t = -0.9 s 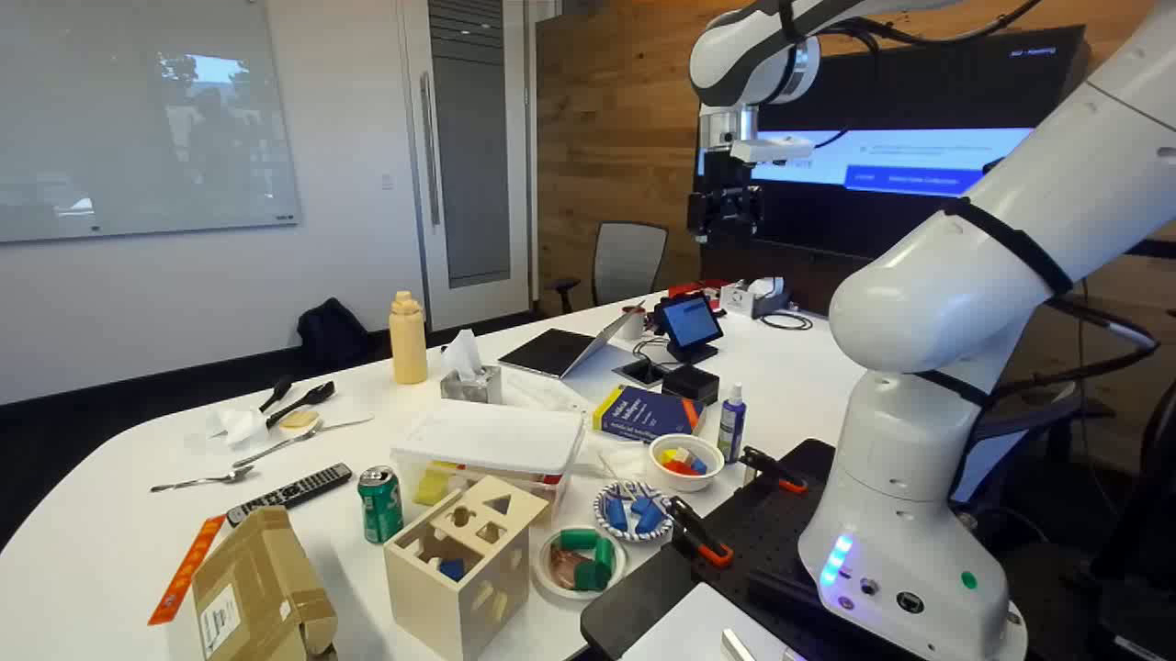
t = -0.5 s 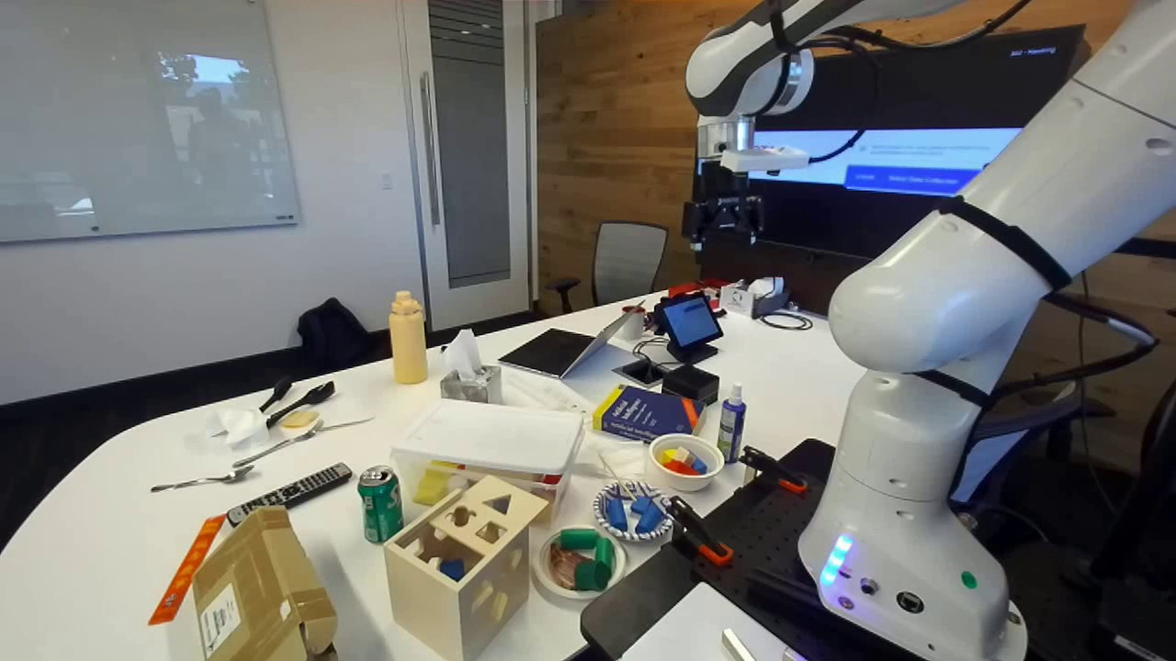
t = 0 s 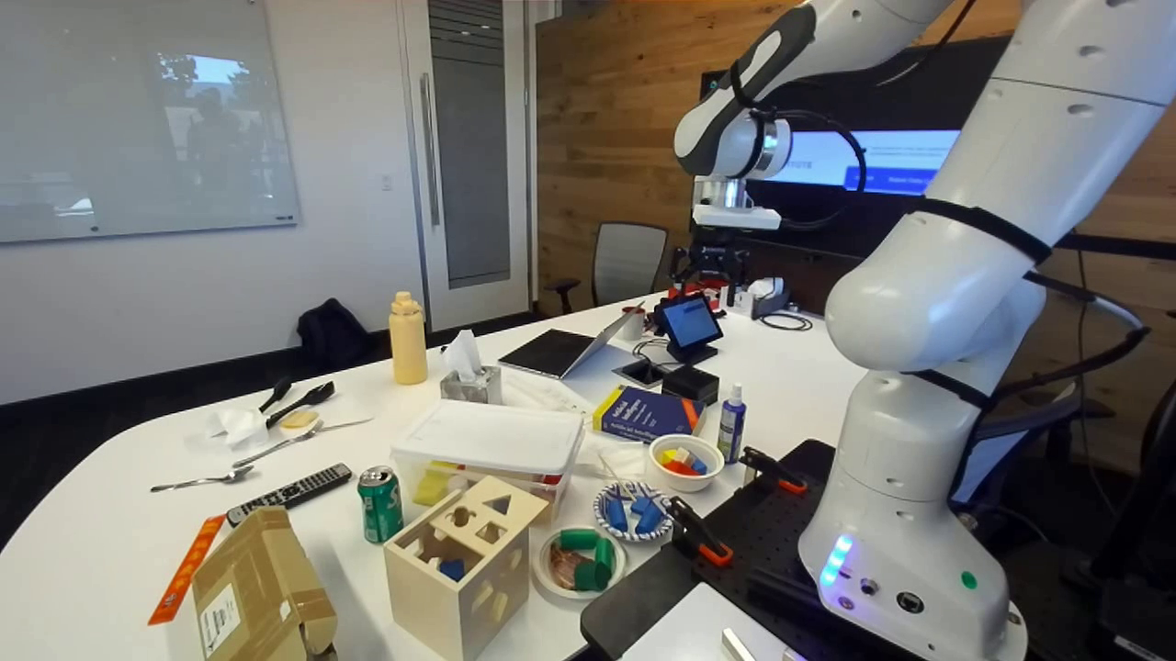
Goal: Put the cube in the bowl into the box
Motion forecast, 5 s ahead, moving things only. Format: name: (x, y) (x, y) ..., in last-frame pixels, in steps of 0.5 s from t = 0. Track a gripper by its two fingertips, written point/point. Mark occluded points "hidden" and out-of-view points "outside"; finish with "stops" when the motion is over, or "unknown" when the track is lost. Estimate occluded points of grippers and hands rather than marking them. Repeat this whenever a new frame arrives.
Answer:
small white cube: (682, 455) (682, 455) (682, 455) (682, 455) (682, 455) (682, 455) (682, 455) (682, 455) (681, 453) (673, 432) (639, 417)
gripper: (727, 305)/(682, 303) (737, 369)/(692, 357) (738, 407)/(697, 388) (728, 433)/(691, 412) (724, 446)/(689, 426) (716, 453)/(683, 433) (710, 457)/(678, 437) (708, 465)/(677, 444) (695, 464)/(682, 456) (690, 443)/(677, 436) (656, 419)/(640, 415)

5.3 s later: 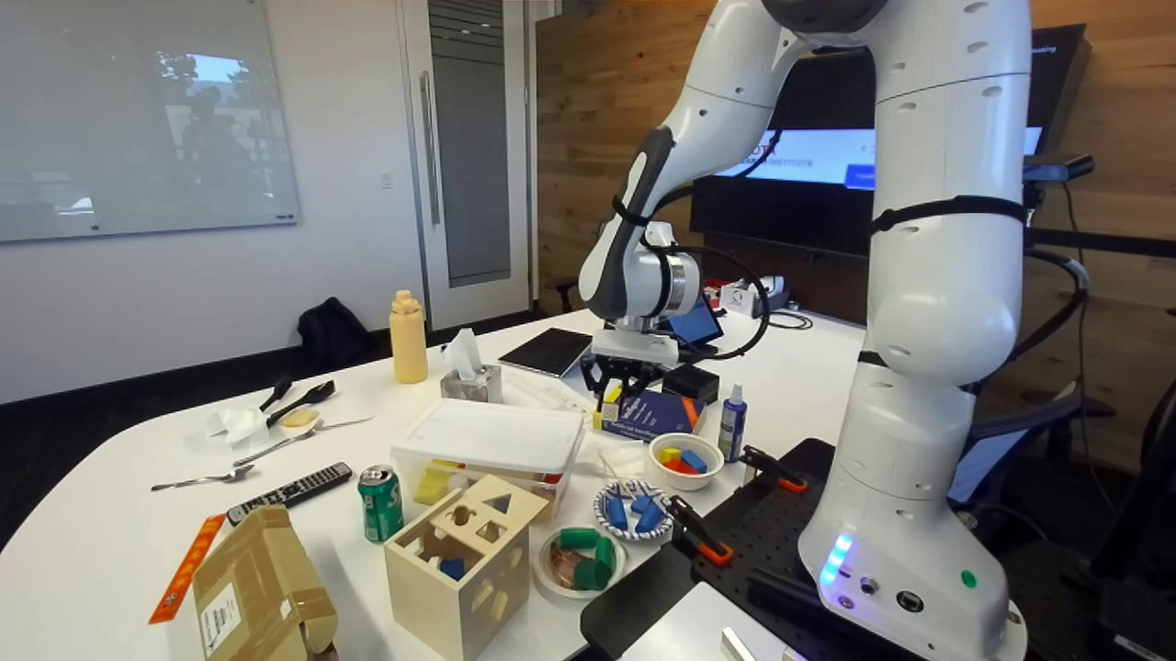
small white cube: (608, 411) (535, 416) (506, 439) (514, 460) (519, 493) (513, 507) (503, 512) (493, 517) stops
gripper: (618, 412)/(602, 410) (533, 407)/(515, 408) (506, 438)/(486, 441) (514, 452)/(496, 457) (521, 483)/(503, 490) (508, 506)/(490, 515) (494, 506)/(476, 516) (492, 504)/(475, 515) (492, 508)/(477, 520) stops

